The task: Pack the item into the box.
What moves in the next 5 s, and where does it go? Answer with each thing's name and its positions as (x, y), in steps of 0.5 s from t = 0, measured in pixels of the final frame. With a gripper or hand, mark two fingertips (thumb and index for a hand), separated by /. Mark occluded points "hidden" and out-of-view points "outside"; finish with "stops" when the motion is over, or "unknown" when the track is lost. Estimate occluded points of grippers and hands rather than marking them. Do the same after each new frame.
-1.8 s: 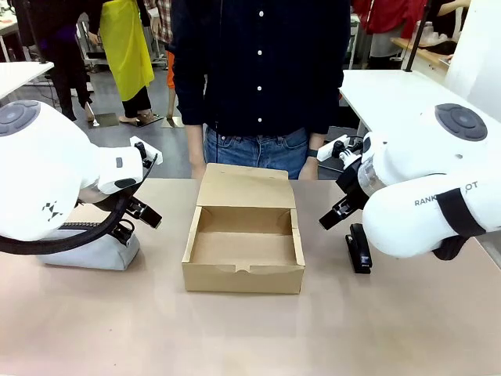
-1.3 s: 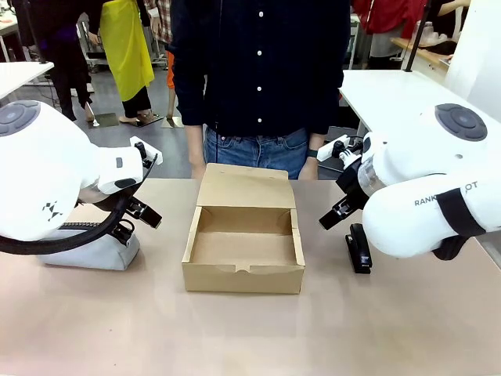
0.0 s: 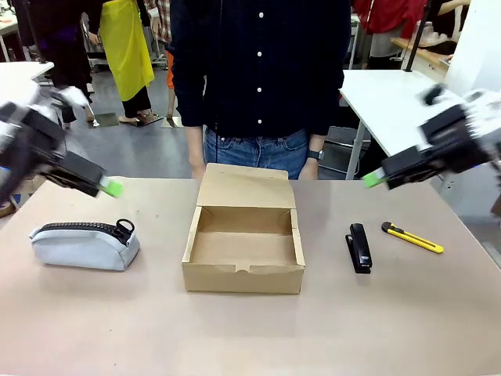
hand on the right: (299, 182)/(304, 193) (297, 177)/(302, 188) (302, 159)/(311, 167) (361, 168)/(386, 181) (361, 175)/(388, 191) (362, 183)/(390, 201) (359, 183)/(388, 201) stops
robot's left gripper: (111, 188)/(94, 190) outside outside outside outside stops
robot's right gripper: (395, 184)/(376, 177) outside outside outside outside outside outside (467, 195)/(454, 203) (468, 195)/(456, 207) (448, 193)/(438, 210) (433, 205)/(427, 225)

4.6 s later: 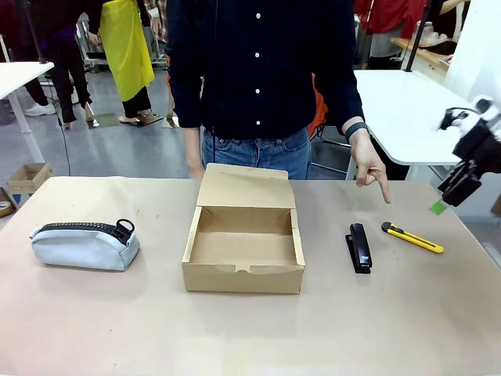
yellow utility knife: (413, 237) (413, 237) (413, 237) (413, 237) (412, 237) (412, 236) (412, 234) (414, 225) (415, 212) (404, 204) (393, 197)
hand on the left: (203, 186)/(198, 196) (203, 186)/(198, 196) (200, 184)/(196, 194) (198, 182)/(194, 192) (195, 180)/(191, 191) (194, 181)/(190, 192) (192, 181)/(188, 192) (196, 183)/(192, 194) (203, 186)/(199, 196) (207, 184)/(203, 194) (211, 182)/(207, 193)
hand on the right: (359, 186)/(388, 203) (359, 186)/(387, 204) (339, 185)/(359, 201) (318, 184)/(330, 197) (301, 183)/(307, 194) (301, 183)/(306, 194) (300, 183)/(306, 194) (301, 183)/(306, 194) (303, 182)/(308, 193) stops
robot's right gripper: (442, 193)/(433, 211) (430, 207)/(424, 227) (410, 216)/(405, 235) (405, 224)/(402, 242) (403, 234)/(402, 242) (403, 235)/(403, 237) (403, 232)/(403, 237) (405, 231)/(405, 236) (408, 210)/(407, 213) (406, 208)/(405, 211) (391, 197)/(388, 200)

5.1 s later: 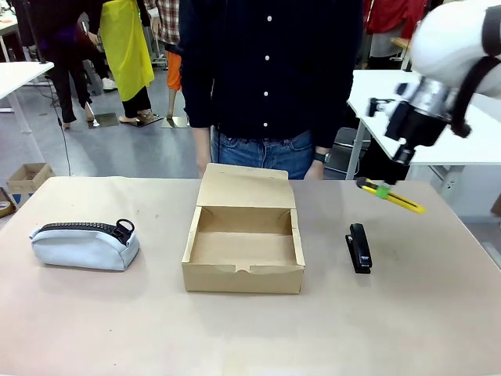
yellow utility knife: (391, 195) (287, 199) (257, 218) (244, 243) (243, 254) stops
hand on the left: (211, 182)/(207, 193) (211, 182)/(207, 193) (210, 182)/(206, 193) (210, 182)/(206, 193) (210, 182)/(206, 193) (210, 182)/(206, 193) (209, 182)/(205, 193) (208, 182)/(204, 193) (207, 182)/(204, 193) (220, 158)/(215, 168) (220, 95)/(211, 100)
hand on the right: (305, 179)/(309, 191) (303, 179)/(308, 191) (302, 179)/(307, 191) (301, 179)/(307, 191) (301, 179)/(307, 191) (300, 180)/(306, 191) (299, 180)/(304, 192) (297, 180)/(302, 192) (296, 180)/(302, 192) (291, 159)/(296, 170) (293, 102)/(302, 109)
robot's right gripper: (377, 191)/(374, 195) (279, 198)/(278, 204) (233, 229)/(234, 235) (236, 218)/(240, 233) (237, 218)/(242, 233) (266, 188)/(267, 207) (387, 188)/(376, 197) (435, 217)/(435, 197) (431, 213)/(434, 189) stops

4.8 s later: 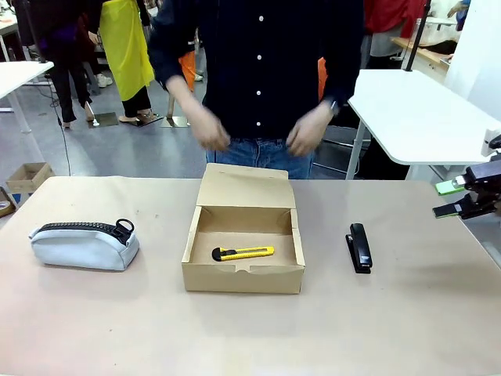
hand on the left: (229, 140)/(223, 150) (206, 27)/(192, 25) (218, 94)/(204, 100) (240, 206)/(226, 226) (236, 205)/(222, 225) (238, 164)/(236, 179) (204, 174)/(199, 186) (194, 174)/(189, 187) (186, 169)/(182, 184) (187, 166)/(182, 182) (196, 166)/(191, 181)
hand on the right: (288, 143)/(291, 153) (299, 42)/(318, 42) (279, 104)/(298, 114) (250, 207)/(266, 230) (244, 204)/(259, 227) (247, 161)/(250, 177) (298, 180)/(303, 191) (290, 180)/(296, 192) (293, 179)/(298, 192) (294, 178)/(300, 190) (300, 174)/(305, 187)
robot's left gripper: outside outside outside outside (16, 139)/(30, 170) (142, 169)/(135, 194) (148, 170)/(139, 196) (190, 163)/(180, 186) (208, 180)/(198, 201) (217, 178)/(212, 201) (218, 172)/(217, 195)
robot's right gripper: (434, 214)/(435, 191) (434, 214)/(435, 191) (434, 214)/(435, 191) (434, 214)/(435, 191) (387, 188)/(386, 163) (317, 181)/(310, 156) (317, 181)/(310, 156) (307, 190)/(297, 167) (294, 200)/(283, 178) (285, 201)/(276, 177) (281, 198)/(275, 173)

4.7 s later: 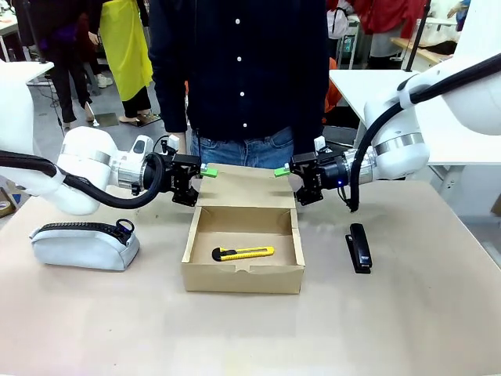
cardboard box with hinged lid: (243, 230) (243, 222) (243, 213) (243, 218) (243, 219) (243, 221) (243, 227) (243, 234) (242, 240) (242, 243) (242, 248)
hand on the left: (188, 165)/(183, 181) (201, 166)/(196, 182) (212, 163)/(208, 178) (219, 162)/(214, 177) (219, 163)/(214, 178) (211, 170)/(206, 185) (210, 176)/(205, 189) (211, 180)/(206, 192) (216, 179)/(210, 191) stops
hand on the right: (295, 176)/(301, 189) (303, 172)/(308, 186) (317, 166)/(321, 180) (324, 164)/(329, 179) (325, 166)/(330, 180) (314, 175)/(318, 188) (309, 182)/(314, 193) stops
robot's left gripper: (219, 176)/(216, 199) (215, 169)/(216, 192) (210, 168)/(212, 190) (204, 167)/(207, 187) (204, 168)/(207, 188) (205, 169)/(209, 187) (211, 181)/(218, 182) (207, 191)/(217, 182) (197, 204)/(213, 186) (191, 205)/(209, 188) (144, 213)/(168, 190)
robot's right gripper: (281, 200)/(274, 175) (282, 194)/(276, 170) (284, 195)/(279, 172) (289, 193)/(288, 172) (288, 196)/(287, 175) (288, 196)/(287, 175) (289, 201)/(289, 191) (288, 194)/(287, 199) (287, 184)/(284, 198) (292, 191)/(293, 205) (339, 178)/(345, 191)

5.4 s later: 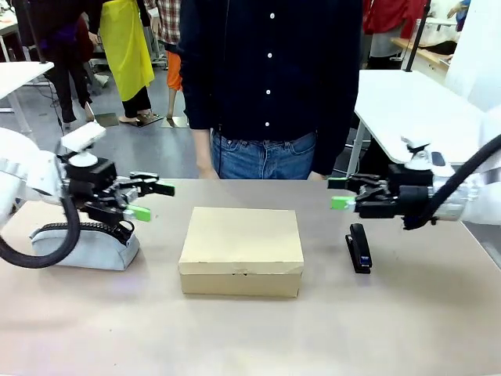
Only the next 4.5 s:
cardboard box with hinged lid: (241, 252) (241, 252) (241, 252) (241, 252) (241, 252) (241, 252) (241, 252) (241, 252) (247, 242) (254, 227)
hand on the left: (219, 179)/(213, 191) (219, 179)/(213, 191) (219, 179)/(213, 191) (218, 179)/(212, 191) (217, 179)/(211, 191) (216, 179)/(210, 191) (216, 179)/(210, 191) (219, 176)/(211, 185) (235, 163)/(229, 186) (250, 148)/(248, 164)
hand on the right: (308, 183)/(312, 195) (308, 183)/(313, 195) (308, 183)/(313, 195) (308, 184)/(312, 196) (306, 184)/(311, 196) (304, 184)/(308, 196) (303, 184)/(308, 196) (290, 175)/(296, 183) (296, 196)/(305, 230) (315, 185)/(327, 226)
robot's left gripper: (156, 218)/(178, 193) (197, 241)/(212, 215) (199, 249)/(212, 224) (199, 239)/(211, 216) (147, 209)/(169, 193) (68, 186)/(84, 199) (77, 186)/(93, 199) stops
robot's right gripper: (324, 186)/(327, 202) (270, 201)/(268, 222) (272, 214)/(267, 238) (276, 205)/(271, 227) (333, 191)/(327, 192) (416, 200)/(424, 176) (407, 202)/(414, 179) stops

